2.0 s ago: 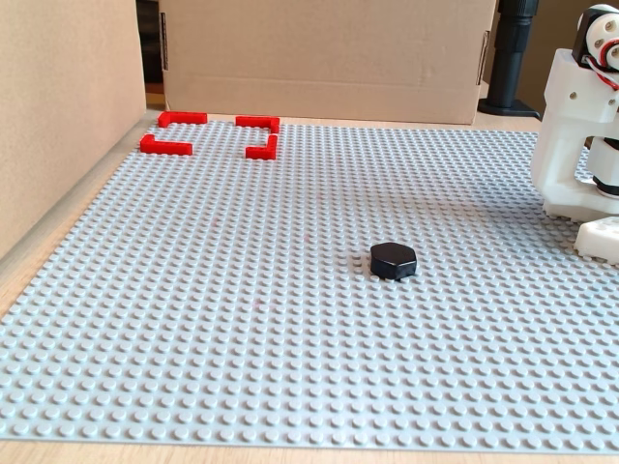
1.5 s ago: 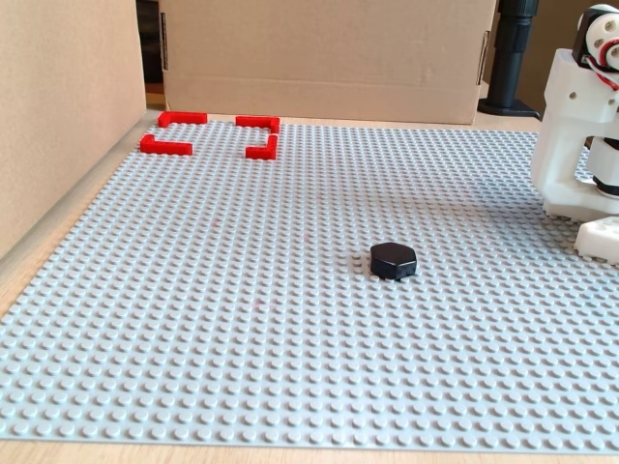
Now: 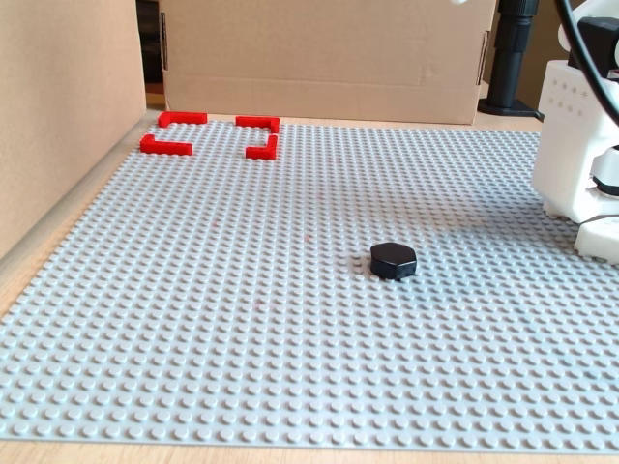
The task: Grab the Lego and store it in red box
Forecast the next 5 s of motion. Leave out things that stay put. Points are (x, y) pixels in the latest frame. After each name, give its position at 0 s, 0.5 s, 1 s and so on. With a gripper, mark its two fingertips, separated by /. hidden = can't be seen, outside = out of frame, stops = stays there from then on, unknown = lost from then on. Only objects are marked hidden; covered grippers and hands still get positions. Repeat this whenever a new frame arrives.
black hexagonal Lego piece: (393, 261) (393, 261) (393, 261) (393, 261) (393, 261) (393, 261) (394, 259) (403, 250) stops
white robot gripper: (458, 2)/(440, 0) (421, 49)/(397, 40) (408, 105)/(373, 88) (399, 175)/(365, 152) (403, 237)/(366, 209) (395, 216)/(354, 186) (407, 234)/(358, 197) (397, 269)/(348, 229) (408, 275)/(358, 236) (420, 275)/(370, 238) (419, 275)/(374, 243)

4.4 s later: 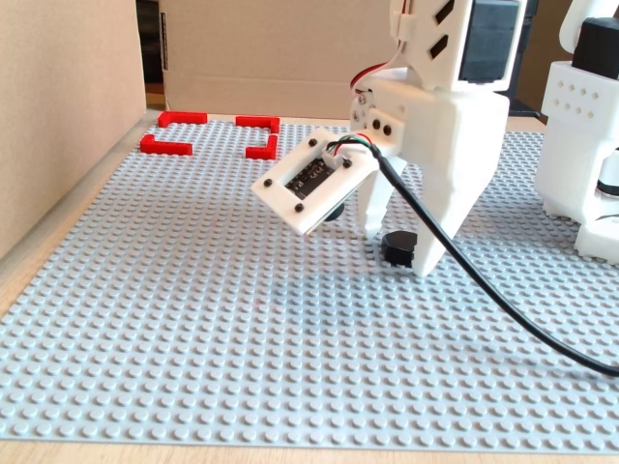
black hexagonal Lego piece: (403, 248) (403, 248) (403, 248) (403, 248) (403, 248) (404, 248) (403, 247) (376, 176) (331, 88) (286, 1) (246, 79)
white robot gripper: (421, 275)/(369, 237) (419, 275)/(374, 242) (419, 274)/(375, 245) (419, 273)/(375, 245) (422, 272)/(375, 244) (424, 271)/(375, 244) (419, 266)/(381, 246) (390, 192)/(357, 175) (332, 96)/(327, 87) (274, 0)/(298, 0) (229, 79)/(256, 76)

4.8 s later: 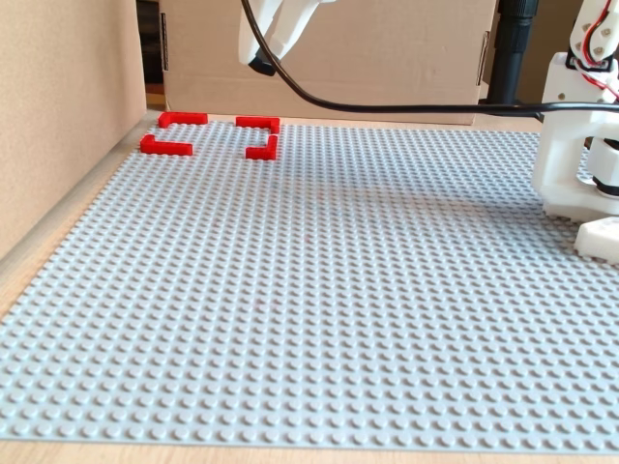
black hexagonal Lego piece: (263, 64) (221, 102) (239, 126) stops
white robot gripper: (246, 63)/(273, 60) (203, 104)/(231, 100) (221, 129)/(249, 123) outside outside outside outside outside outside outside outside

